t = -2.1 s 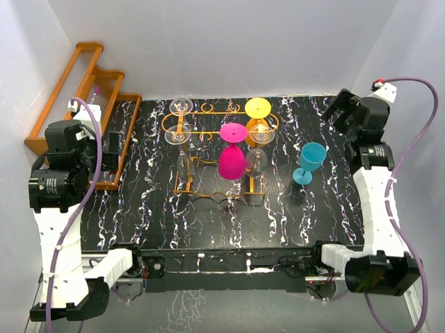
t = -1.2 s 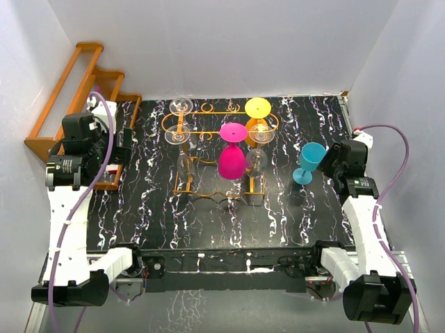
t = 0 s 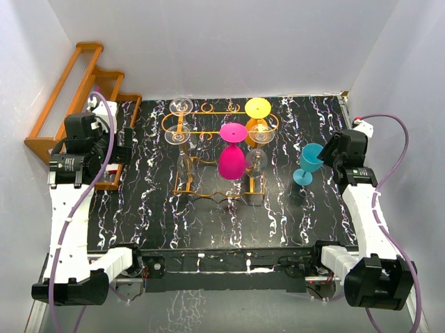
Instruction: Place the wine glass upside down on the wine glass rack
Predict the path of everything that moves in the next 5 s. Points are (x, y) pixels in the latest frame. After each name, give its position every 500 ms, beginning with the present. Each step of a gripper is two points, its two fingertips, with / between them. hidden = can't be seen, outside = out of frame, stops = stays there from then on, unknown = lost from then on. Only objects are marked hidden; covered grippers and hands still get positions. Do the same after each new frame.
blue wine glass: (309, 164) (311, 157) (321, 132) (316, 72) (301, 36) (286, 30) (264, 37) (241, 54) (228, 62) (218, 71) (211, 79)
robot's left gripper: (97, 148)/(128, 152) (99, 153)/(130, 156) (97, 143)/(129, 147) (127, 104)/(153, 108) (157, 64)/(167, 62) (209, 66)/(216, 60) (210, 54)/(214, 42) (208, 54)/(210, 36) (210, 60)/(209, 45) (213, 67)/(213, 56) (213, 62)/(213, 61)
robot's right gripper: (324, 151)/(334, 156) (326, 156)/(327, 156) (342, 132)/(343, 133) (357, 53)/(359, 54) (332, 39)/(333, 39) (300, 26)/(302, 25) (275, 44)/(276, 43) (243, 83)/(244, 82) (226, 88)/(226, 88) (215, 100)/(215, 100) (209, 107)/(209, 107)

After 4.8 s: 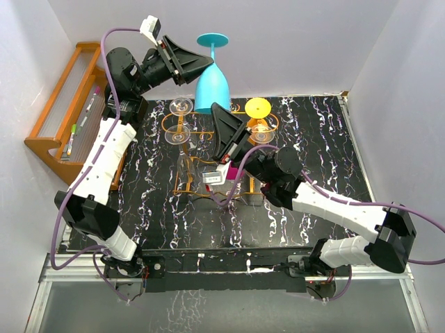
blue wine glass: (212, 77) (209, 82) (208, 82) (200, 92) (179, 127) (186, 165) (200, 166) (200, 158) (200, 160) (201, 162) (205, 163)
robot's left gripper: (213, 63)/(213, 60) (214, 66)/(214, 60) (213, 61)/(213, 61) (207, 56)/(207, 57) (186, 100)/(187, 101) (193, 150)/(194, 151) (209, 150)/(210, 151) (205, 139)/(206, 140) (207, 142)/(208, 143) (207, 144)/(208, 144) (206, 146)/(208, 147)
robot's right gripper: (210, 106)/(211, 105) (206, 110)/(206, 110) (204, 115)/(204, 114) (206, 129)/(216, 116) (235, 112)/(270, 82) (257, 93)/(294, 78) (269, 99)/(306, 87) (275, 102)/(312, 91) (282, 106)/(319, 96) (283, 108)/(319, 99) (283, 109)/(319, 101)

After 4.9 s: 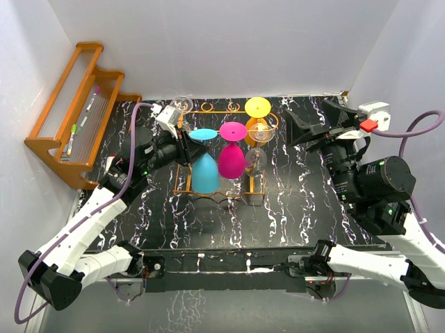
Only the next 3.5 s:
blue wine glass: (204, 163) (207, 162) (206, 155) stops
robot's left gripper: (206, 146)/(208, 147) (206, 145)/(209, 146) (205, 142)/(208, 143) (203, 140)/(206, 141) (200, 139)/(205, 141) (191, 138)/(199, 144) (147, 103)/(170, 115) (101, 121)/(131, 124)
robot's right gripper: (284, 109)/(320, 100) (283, 109)/(319, 101) (283, 111)/(319, 102) (285, 111)/(321, 102) (284, 113)/(319, 104) (278, 115)/(313, 108) (265, 109)/(298, 109) (313, 95)/(339, 106)

